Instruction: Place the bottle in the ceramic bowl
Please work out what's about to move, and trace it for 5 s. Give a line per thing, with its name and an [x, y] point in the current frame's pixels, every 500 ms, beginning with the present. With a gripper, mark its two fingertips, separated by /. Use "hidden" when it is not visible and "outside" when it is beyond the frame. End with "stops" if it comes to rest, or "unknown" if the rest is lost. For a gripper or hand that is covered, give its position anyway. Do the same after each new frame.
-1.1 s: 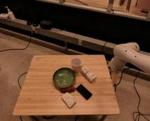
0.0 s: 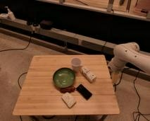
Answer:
white labelled bottle: [88, 74] [88, 74] [88, 74] [88, 74] [88, 74] [88, 74] [88, 74] [89, 73] [90, 72] [91, 72] [91, 77]
robot's right gripper: [113, 83]/[109, 68] [113, 83]/[109, 68] [113, 83]/[109, 68] [107, 81]/[104, 66] [98, 78]/[99, 65] [93, 77]/[95, 66] [89, 79]/[91, 68] [89, 81]/[90, 71] [90, 77]/[90, 73] [99, 73]/[99, 73] [99, 79]/[98, 78]

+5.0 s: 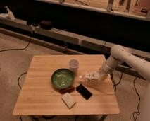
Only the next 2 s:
white labelled bottle: [91, 77] [82, 75] [78, 75] [73, 76] [70, 77]
robot's right gripper: [99, 79]/[98, 78] [89, 75]/[89, 74] [80, 73]/[76, 67] [80, 77]/[73, 65] [78, 79]/[72, 67]

